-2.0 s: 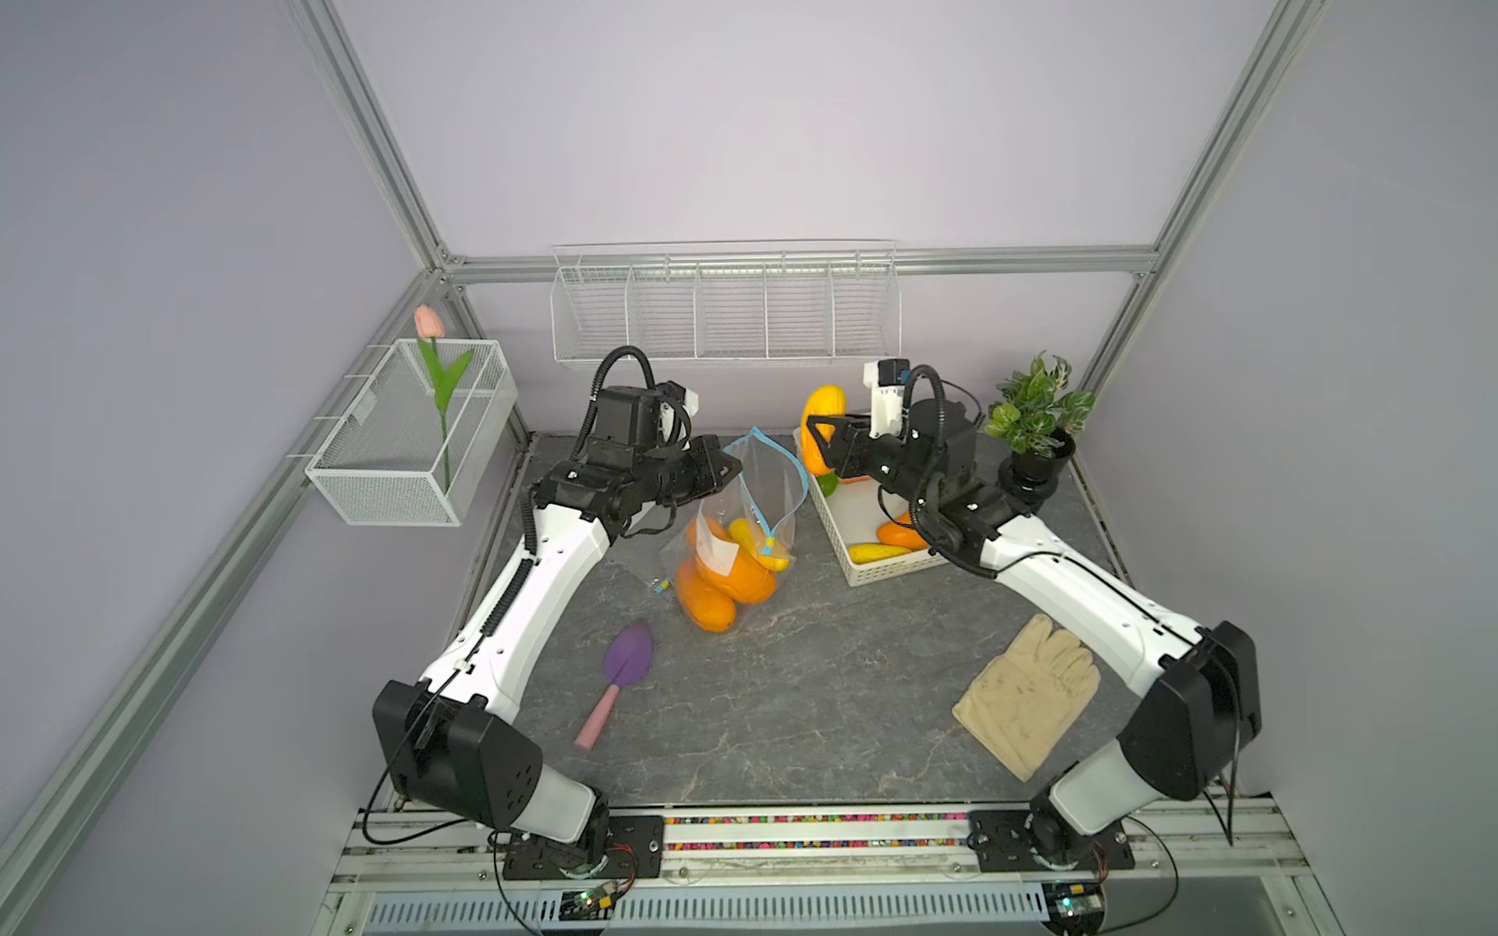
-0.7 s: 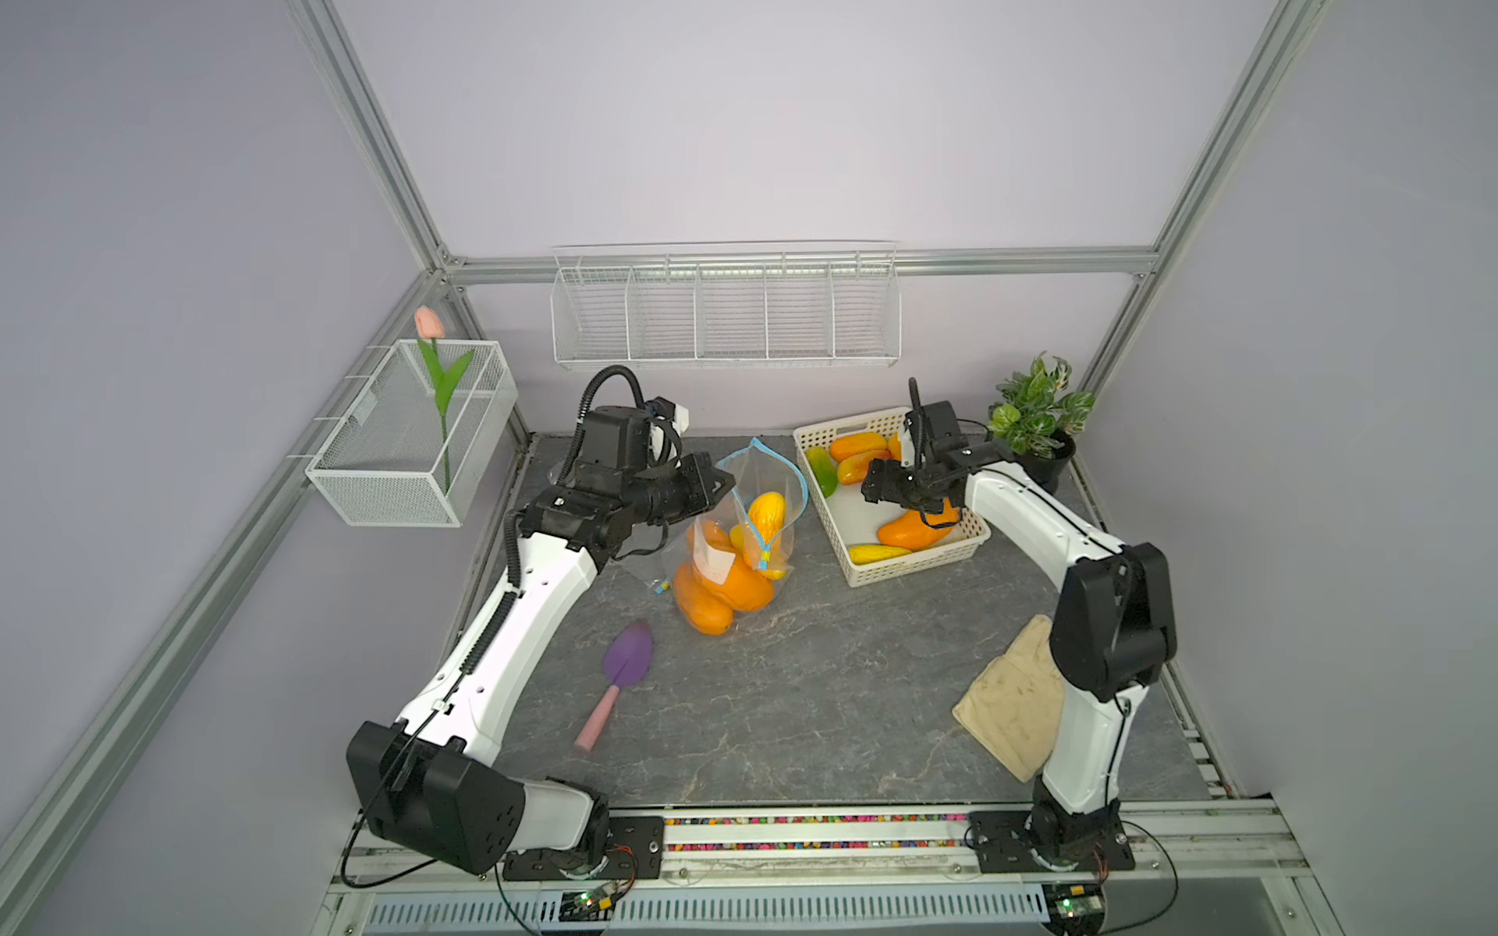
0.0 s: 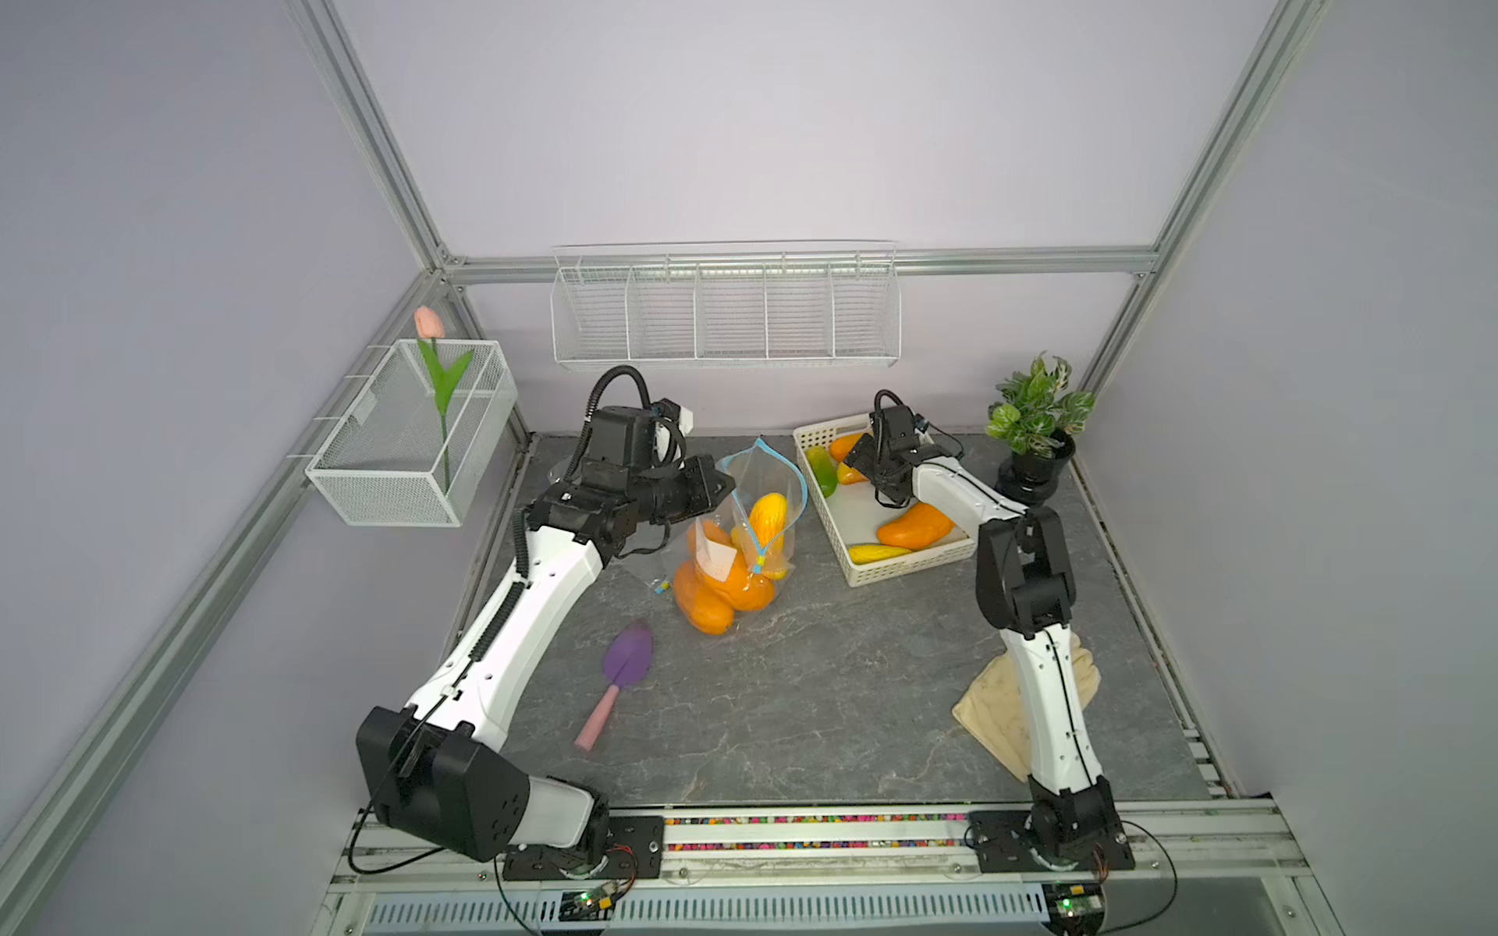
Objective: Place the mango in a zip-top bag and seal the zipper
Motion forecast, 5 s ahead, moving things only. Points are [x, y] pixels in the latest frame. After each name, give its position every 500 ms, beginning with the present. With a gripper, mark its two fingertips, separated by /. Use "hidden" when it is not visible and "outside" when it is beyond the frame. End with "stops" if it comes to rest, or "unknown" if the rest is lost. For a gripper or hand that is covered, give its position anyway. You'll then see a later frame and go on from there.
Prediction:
red-orange mango: [859, 468] [854, 468] [859, 484] [865, 501] [862, 508] [860, 507] [843, 490] [772, 458] [724, 524] stops
robot's right gripper: [857, 450]/[889, 478] [857, 445]/[873, 462] [867, 461]/[876, 470] [860, 456]/[892, 479] [852, 470]/[887, 493] [844, 495]/[865, 505] [856, 453]/[877, 463] [757, 449]/[777, 447] [781, 440]/[817, 438] [842, 451]/[874, 460] [812, 465]/[843, 475]

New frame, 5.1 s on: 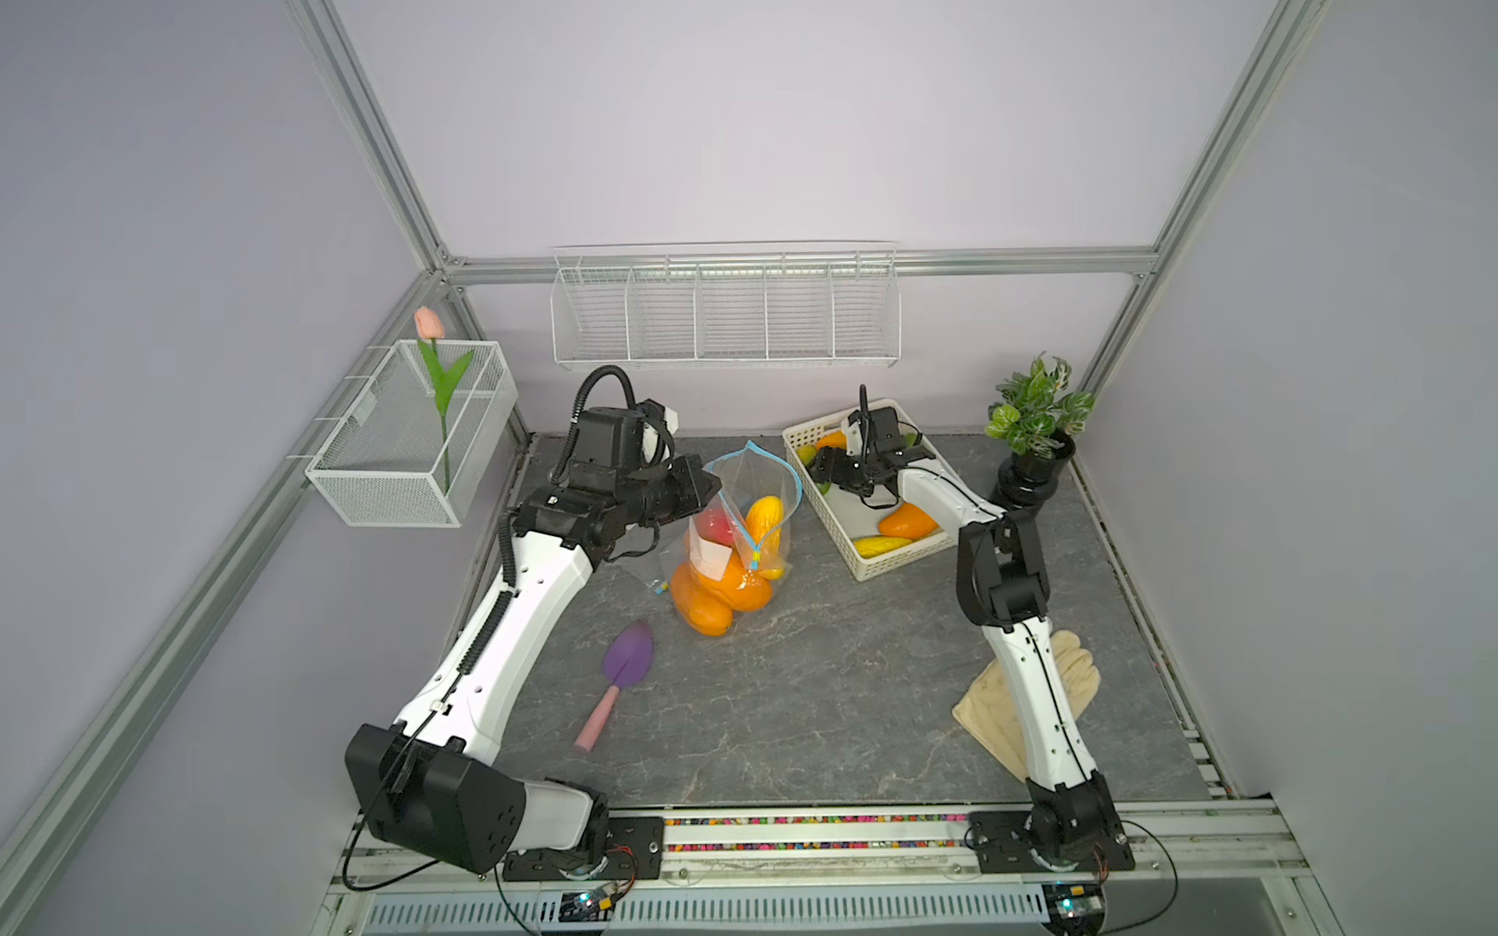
white plastic basket: [878, 489] [873, 489] [873, 489] [873, 489] [873, 489] [869, 495] [857, 511] stops
yellow mango: [763, 529] [763, 529] [763, 529] [763, 529] [763, 529] [763, 529] [758, 528] [741, 528] [732, 530] [747, 526] [748, 530]
green mango: [814, 466] [812, 463] [850, 458] [862, 442] [868, 452] [849, 507] [817, 537] [802, 552] stops
robot's left gripper: [718, 485]/[719, 484] [718, 483]/[719, 482] [716, 483]/[717, 483] [717, 480]/[718, 479] [718, 486]/[719, 486] [715, 488]/[716, 487] [710, 490]/[711, 489] [686, 488]/[687, 487] [697, 478]/[698, 478] stops
robot's right gripper: [807, 464]/[838, 474] [810, 474]/[830, 480] [847, 478]/[866, 484] [864, 462]/[884, 465] [867, 478]/[887, 480] [854, 523]/[874, 525] [807, 555]/[831, 559] [812, 515]/[857, 525] [822, 525]/[864, 523] [790, 533]/[829, 522] [743, 549]/[775, 530]

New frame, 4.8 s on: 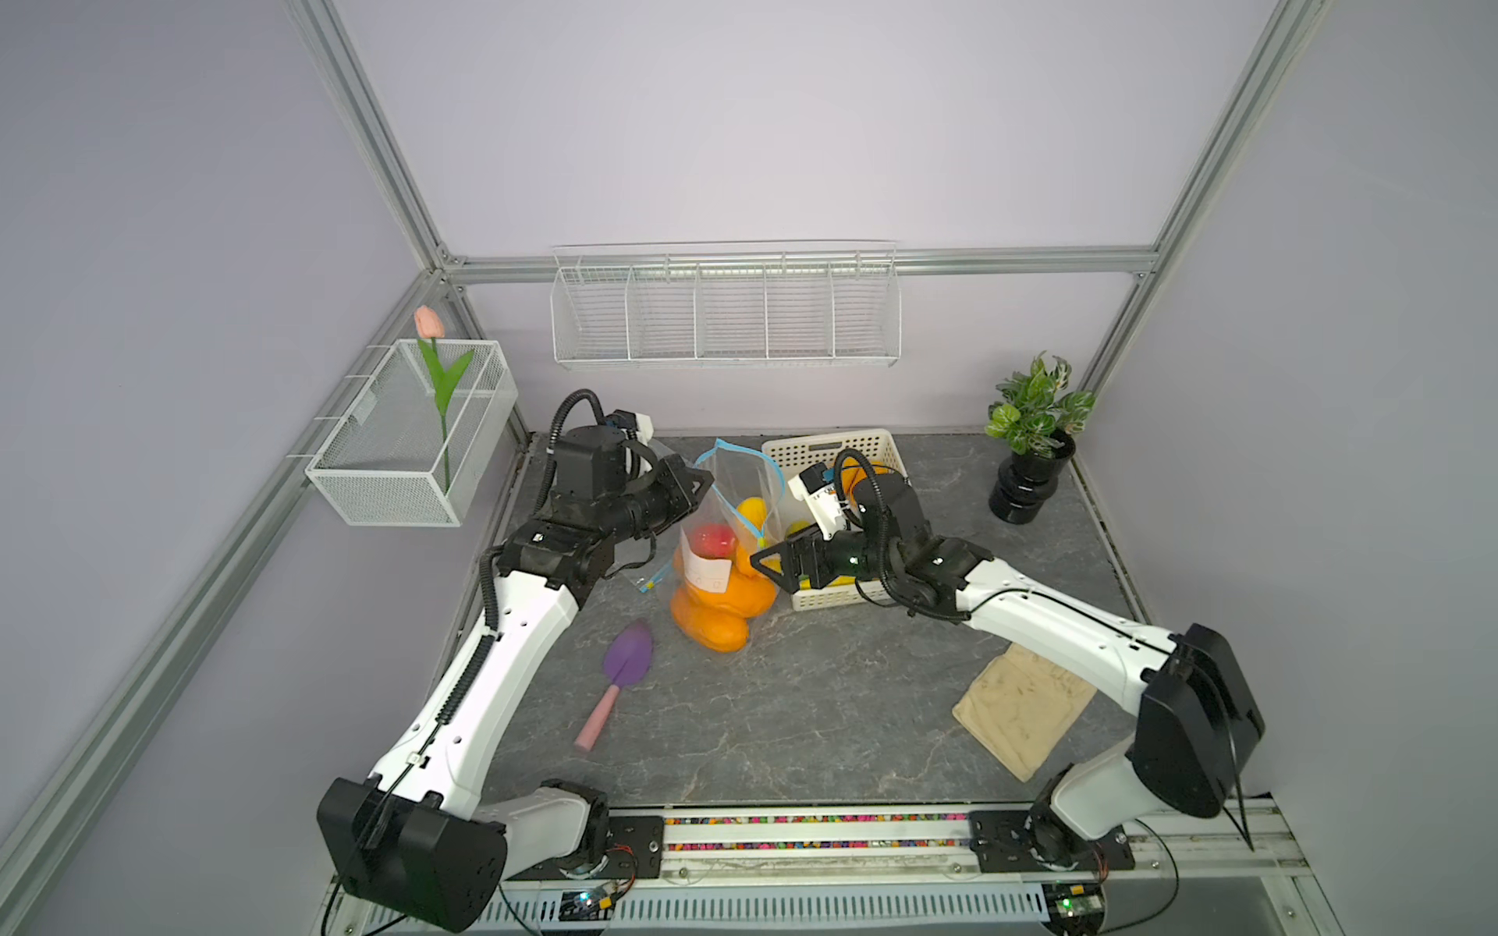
zip-top bag with fruit: [726, 545] [716, 545] [715, 545] [718, 548] [722, 553] [726, 556] [730, 557] [748, 555] stops
yellow mango: [751, 531] [740, 529] [738, 532] [741, 540] [743, 551] [745, 553] [749, 552] [765, 554] [772, 555] stops
red-orange mango: [712, 543] [707, 543] [707, 540] [707, 546] [707, 550] hidden hidden [747, 552] hidden hidden hidden
robot's left gripper: [710, 479]/[711, 478] [706, 478]/[709, 476] [653, 486]/[688, 463] [659, 530]/[697, 521] [700, 547]/[745, 552] [721, 555]/[771, 568] [723, 543]/[763, 552] [734, 532]/[779, 546] [747, 536]/[801, 555] [760, 529]/[762, 529] [768, 497]/[770, 498]
robot's right gripper: [751, 558]/[787, 538] [760, 527]/[768, 524] [761, 523]/[764, 522] [773, 516]/[776, 516] [777, 518]/[780, 518] [771, 523]/[774, 523] [774, 519]/[777, 520] [794, 514]/[797, 515] [794, 517]/[797, 518] [808, 503]/[831, 508] [839, 528]/[870, 477]

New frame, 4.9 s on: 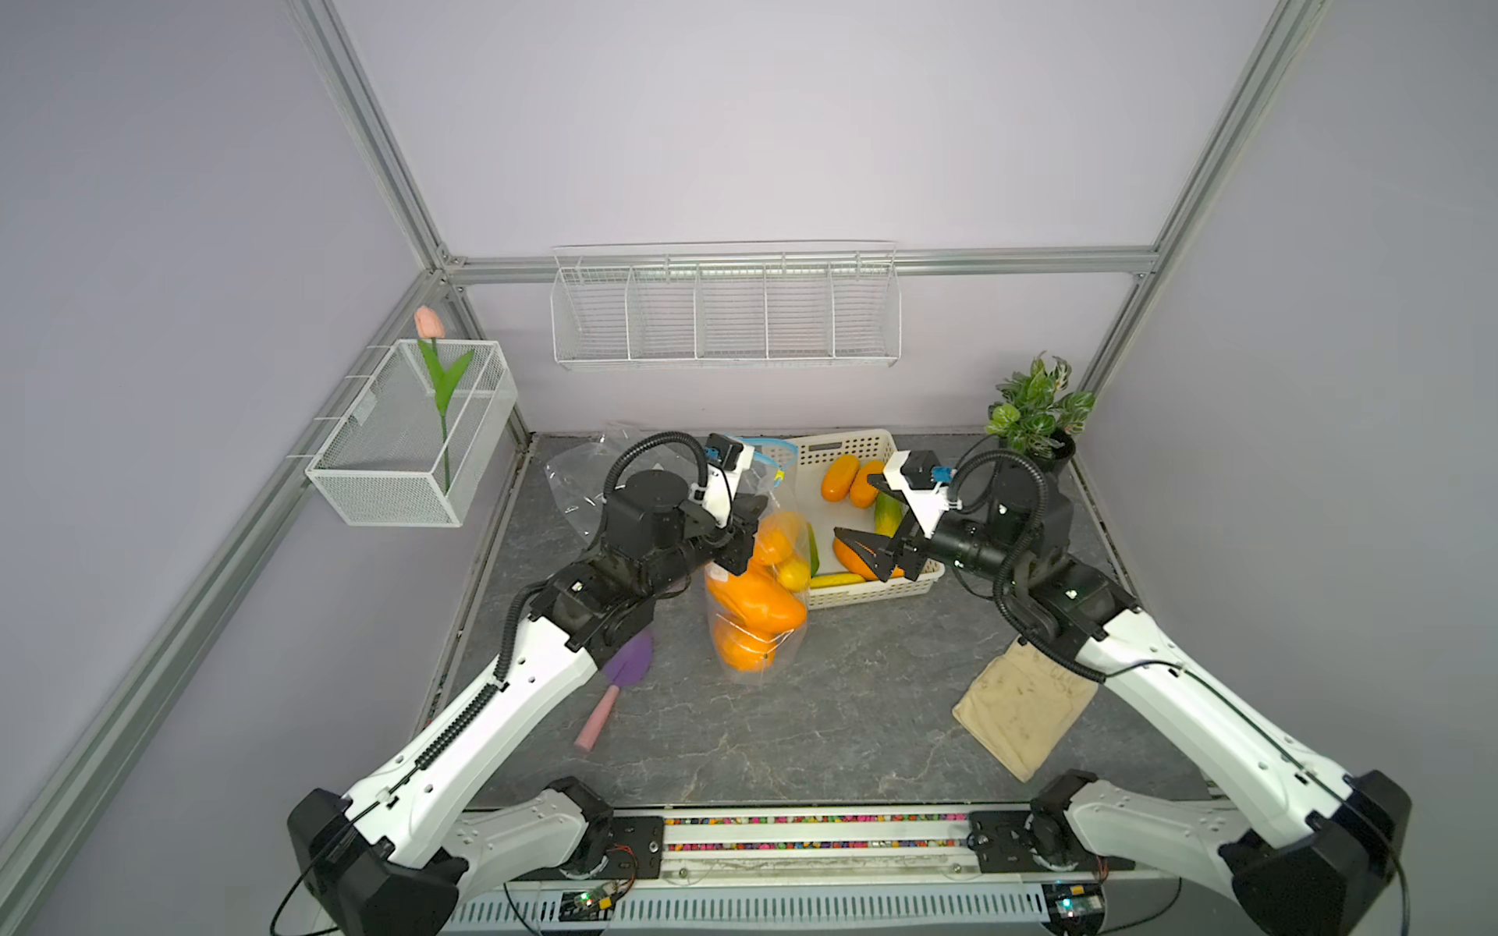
zip-top bag with fruit: [758, 562] [753, 566] [747, 575] [737, 601] [738, 601] [739, 600] [744, 596] [746, 590] [746, 580] [750, 570] [749, 555]
yellow mango: [775, 545] [777, 552] [777, 564] [770, 592] [770, 592] [772, 590] [776, 588] [779, 587] [778, 585] [774, 580] [767, 568]
robot's left gripper: [762, 500]/[764, 501] [758, 500]/[758, 500] [757, 516]/[759, 518] [694, 491]/[729, 514] [718, 510]/[738, 524] [733, 514]/[734, 515] [744, 521]/[745, 522] [747, 517]/[748, 518] [747, 516]/[748, 517] [725, 503]/[726, 504] [697, 480]/[698, 481]
robot's right gripper: [839, 529]/[872, 480] [819, 510]/[836, 442] [783, 514]/[784, 494] [755, 525]/[755, 523] [758, 516]/[759, 515] [760, 517]/[766, 507] [769, 528]/[771, 480] [757, 538]/[753, 506] [749, 520]/[748, 510] [776, 513]/[776, 509] [848, 513]/[849, 509]

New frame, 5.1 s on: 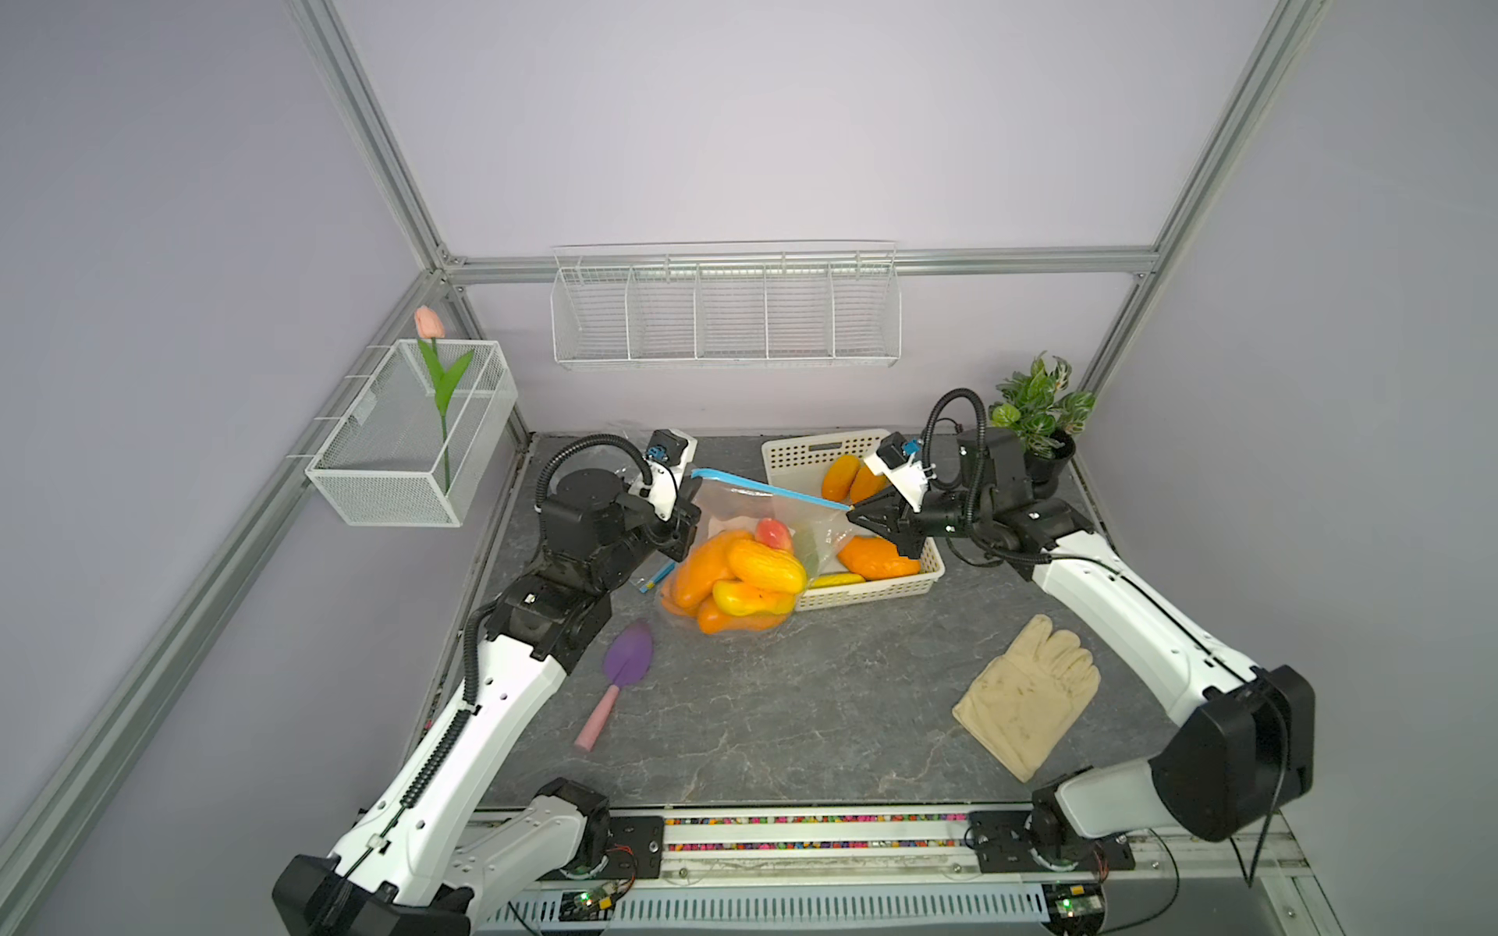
zip-top bag with fruit: [749, 552] [749, 543] [716, 536] [723, 558] [754, 554] [827, 499] [978, 481] [1052, 552] [1076, 549] [1092, 559] [1111, 601]
yellow mango: [765, 566] [758, 557] [740, 538] [758, 558] [775, 573] [812, 535] [962, 506] [1041, 571] [1075, 551] [1104, 557] [1121, 600]
red-orange mango: [770, 538] [768, 529] [733, 508] [751, 530] [784, 551] [848, 534] [997, 523] [1059, 615] [1070, 592] [1093, 597] [1110, 640]
robot's left gripper: [695, 479]/[696, 480] [687, 473]/[688, 473] [717, 474]/[718, 475] [726, 480]/[727, 481] [724, 481]/[726, 483] [595, 436]/[671, 440] [613, 486]/[675, 487] [624, 495]/[681, 499] [631, 501]/[687, 507] [634, 504]/[689, 511] [621, 513]/[676, 517]
robot's right gripper: [850, 515]/[852, 511] [854, 522]/[859, 513] [779, 512]/[802, 463] [760, 527]/[782, 476] [759, 511]/[764, 498] [825, 435]/[826, 434] [1026, 425]/[1028, 425] [1064, 493]/[1066, 494] [1152, 510]/[1153, 511] [1168, 511]/[1195, 539] [1180, 503]/[1236, 549]

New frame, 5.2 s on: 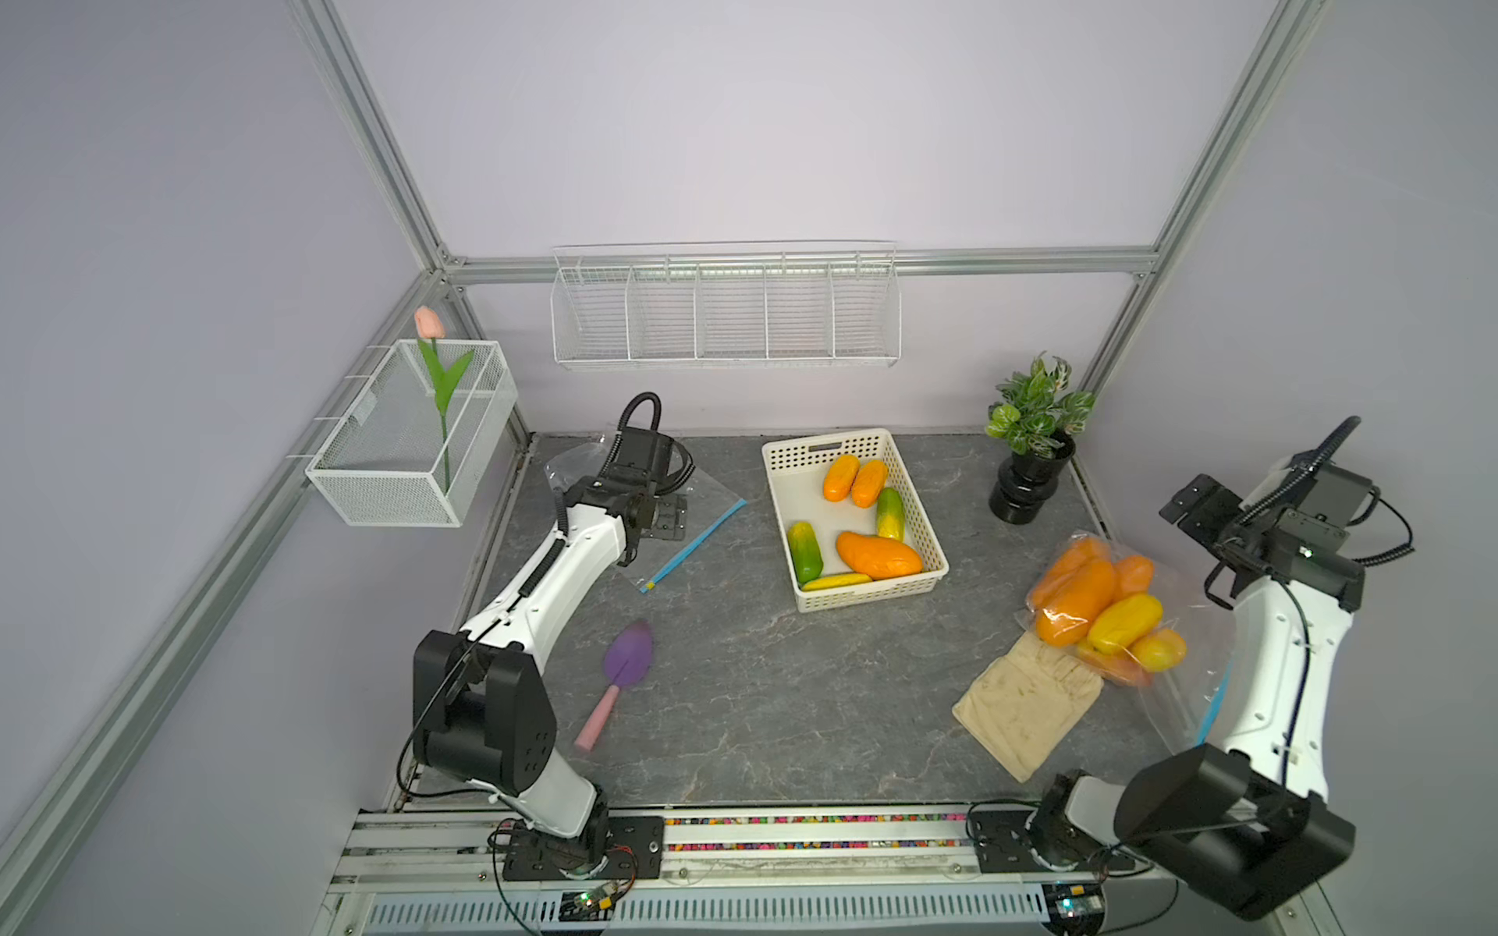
empty clear zip-top bag: [639, 503] [639, 503] [639, 503] [634, 498] [623, 499] [611, 501] [634, 493] [664, 493] [679, 507] [681, 517] [682, 527]
yellow mango: [1126, 622] [1154, 648] [1156, 651] [1156, 651] [1156, 651] [1156, 651] hidden hidden [1166, 651] hidden hidden
robot's left gripper: [615, 513]/[671, 518] [635, 533]/[684, 538] [650, 544]/[688, 554] [652, 542]/[686, 552] [655, 540]/[685, 547] [674, 544]/[675, 545] [687, 500]/[688, 500] [710, 505]/[711, 505] [718, 513]/[719, 512] [672, 525]/[673, 524] [691, 539]/[692, 538]
robot's right gripper: [1188, 497]/[1248, 542] [1055, 494]/[1105, 517] [996, 518]/[1043, 533] [991, 521]/[1038, 534] [986, 521]/[1034, 534] [959, 523]/[1007, 531] [844, 556]/[888, 544] [751, 542]/[788, 529] [723, 504]/[748, 498] [767, 535]/[770, 535] [756, 556]/[790, 534]

